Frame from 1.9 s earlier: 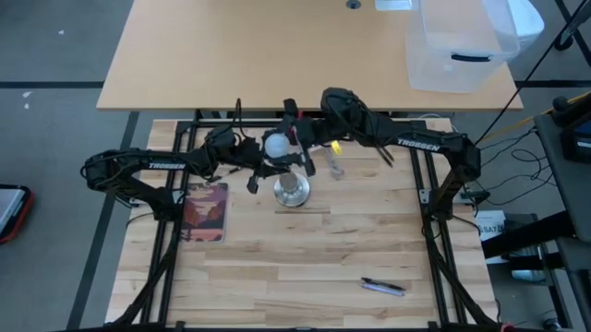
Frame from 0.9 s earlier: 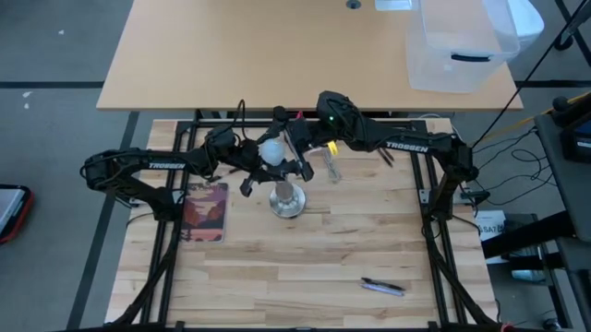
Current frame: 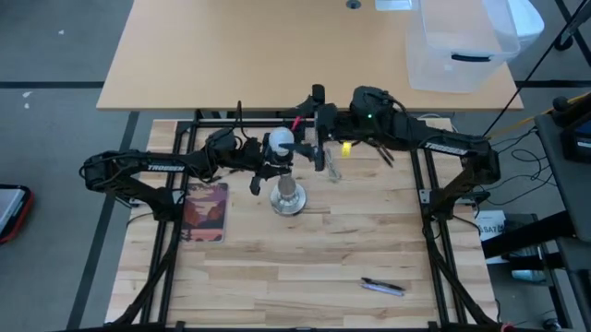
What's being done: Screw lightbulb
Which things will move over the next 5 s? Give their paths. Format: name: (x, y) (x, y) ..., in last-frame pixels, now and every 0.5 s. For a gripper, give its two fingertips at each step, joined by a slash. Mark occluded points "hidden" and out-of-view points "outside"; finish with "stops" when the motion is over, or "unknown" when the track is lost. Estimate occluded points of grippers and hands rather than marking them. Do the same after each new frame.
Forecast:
white lightbulb: (282, 142) (282, 130) (282, 131) (279, 134) (274, 141) (275, 146) (276, 150) (277, 154) (276, 153) (277, 150) (280, 143)
robot's left gripper: (291, 170)/(290, 174) (292, 160)/(292, 164) (293, 160)/(293, 164) (293, 162)/(293, 166) (292, 172)/(290, 177) (290, 178)/(289, 183) (289, 182)/(287, 186) (288, 185)/(286, 189) (288, 186)/(285, 190) (289, 183)/(287, 187) (293, 170)/(292, 175)
robot's right gripper: (279, 144)/(279, 114) (273, 136)/(285, 112) (265, 132)/(282, 112) (263, 136)/(274, 120) (259, 153)/(261, 134) (269, 165)/(262, 147) (269, 164)/(261, 145) (269, 170)/(259, 150) (264, 164)/(256, 139) (267, 164)/(265, 134) (276, 147)/(288, 122)

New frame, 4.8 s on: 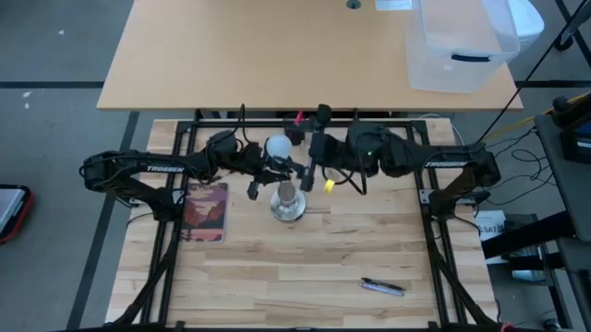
white lightbulb: (279, 148) (282, 136) (281, 132) (276, 137) (270, 146) (269, 153) (271, 156) (272, 156) (272, 152) (276, 140) (277, 135)
robot's left gripper: (291, 177)/(289, 182) (294, 163)/(294, 167) (294, 163)/(294, 167) (294, 165)/(294, 169) (292, 177)/(291, 182) (290, 185)/(288, 190) (289, 186)/(287, 191) (290, 186)/(288, 190) (291, 183)/(289, 188) (294, 171)/(293, 175) (294, 163)/(294, 167)
robot's right gripper: (274, 155)/(280, 127) (278, 140)/(294, 118) (271, 137)/(289, 118) (264, 138)/(277, 121) (258, 157)/(263, 137) (265, 173)/(258, 153) (268, 173)/(259, 154) (266, 174)/(255, 151) (265, 164)/(257, 133) (266, 143)/(267, 110) (266, 137)/(279, 108)

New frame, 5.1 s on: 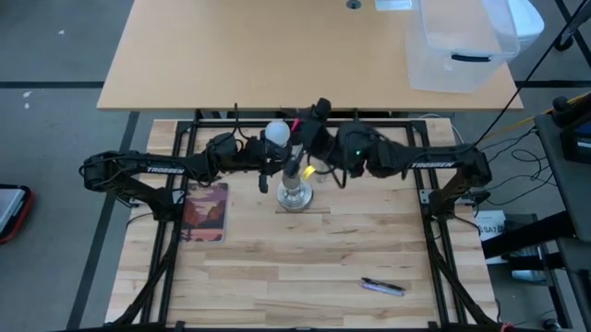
white lightbulb: (277, 135) (277, 134) (275, 135) (273, 139) (273, 139) (275, 146) (277, 153) (278, 151) (280, 140) (285, 130) (286, 130)
robot's left gripper: (294, 163)/(294, 167) (294, 162)/(294, 166) (293, 162)/(294, 166) (294, 167)/(293, 172) (293, 169)/(293, 174) (291, 177)/(289, 181) (288, 183)/(285, 187) (287, 181)/(285, 186) (289, 173)/(288, 177) (291, 163)/(291, 167) (292, 160)/(292, 164)
robot's right gripper: (266, 137)/(281, 109) (263, 139)/(283, 115) (258, 137)/(275, 119) (260, 143)/(271, 125) (261, 148)/(265, 128) (267, 160)/(263, 141) (272, 169)/(263, 150) (268, 174)/(259, 145) (278, 159)/(272, 125) (272, 149)/(283, 118) (270, 133)/(294, 113)

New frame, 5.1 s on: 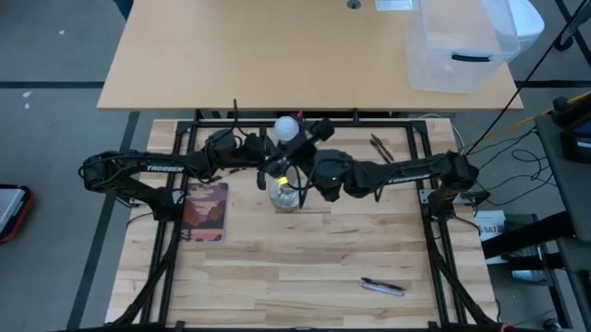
white lightbulb: (286, 130) (284, 133) (278, 137) (273, 140) (272, 142) (272, 147) (275, 153) (276, 160) stops
silver lamp base with socket: (287, 178) (286, 179) (286, 180) (286, 181) (286, 181) (287, 183) (285, 189) (283, 195) stops
robot's left gripper: (292, 160)/(292, 164) (292, 161)/(292, 165) (291, 170)/(291, 175) (291, 173)/(289, 177) (290, 174)/(289, 178) (288, 180)/(286, 184) (286, 183)/(284, 187) (284, 188)/(282, 192) stops
robot's right gripper: (269, 133)/(293, 113) (269, 129)/(285, 116) (260, 138)/(274, 122) (256, 147)/(265, 128) (255, 156)/(257, 135) (265, 161)/(258, 141) (274, 166)/(263, 147) (278, 172)/(265, 153) (278, 175)/(264, 155) (269, 169)/(257, 148) (268, 161)/(256, 136)

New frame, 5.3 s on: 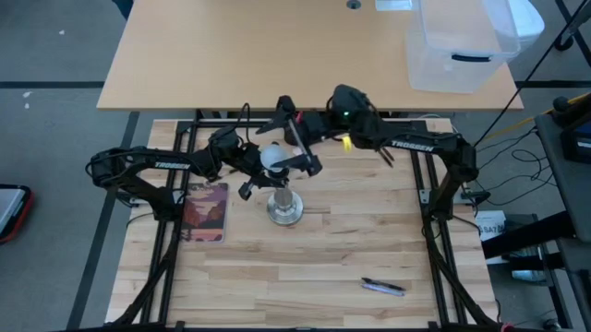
white lightbulb: (273, 158) (279, 150) (288, 138) (289, 141) (288, 141) (286, 142) (288, 137) (289, 132) (290, 127) (308, 127) (327, 127)
silver lamp base with socket: (283, 196) (286, 194) (292, 190) (294, 185) stops
robot's left gripper: (287, 190)/(284, 194) (291, 184)/(289, 188) (297, 169)/(297, 173) (298, 166)/(298, 170) (298, 165)/(299, 169) (298, 166)/(299, 170) (298, 166)/(299, 170) (299, 169)/(299, 174) (299, 170)/(299, 174) (299, 168)/(299, 174) (297, 162)/(297, 177)
robot's right gripper: (269, 163)/(256, 133) (283, 147)/(281, 112) (280, 146)/(289, 114) (279, 149)/(301, 125) (271, 146)/(299, 131) (272, 142)/(296, 131) (275, 141)/(294, 131) (272, 142)/(290, 131) (277, 125)/(296, 114) (302, 99)/(320, 88) (312, 106)/(327, 95)

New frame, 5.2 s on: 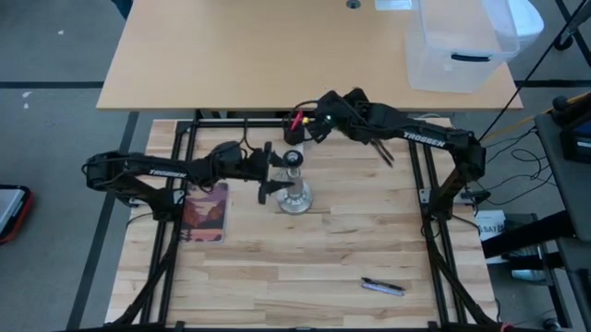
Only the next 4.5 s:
white lightbulb: (334, 126) (342, 148) (344, 173) (340, 184) (339, 184) (339, 187) (337, 191) (333, 196) (330, 203) (330, 211)
robot's left gripper: (294, 167)/(293, 184) (278, 158)/(276, 176) (245, 160)/(249, 174) (247, 171)/(252, 183) (247, 171)/(252, 182) (248, 173)/(253, 184) (253, 175)/(257, 187) (255, 169)/(259, 182) (225, 160)/(225, 160) (220, 166)/(220, 166)
robot's right gripper: (318, 113)/(332, 102) (331, 146)/(342, 136) (334, 177)/(345, 170) (329, 184)/(340, 177) (330, 184)/(340, 176) (331, 187)/(343, 179) (325, 191)/(337, 179) (324, 175)/(335, 157) (365, 146)/(365, 145) (375, 172)/(375, 172)

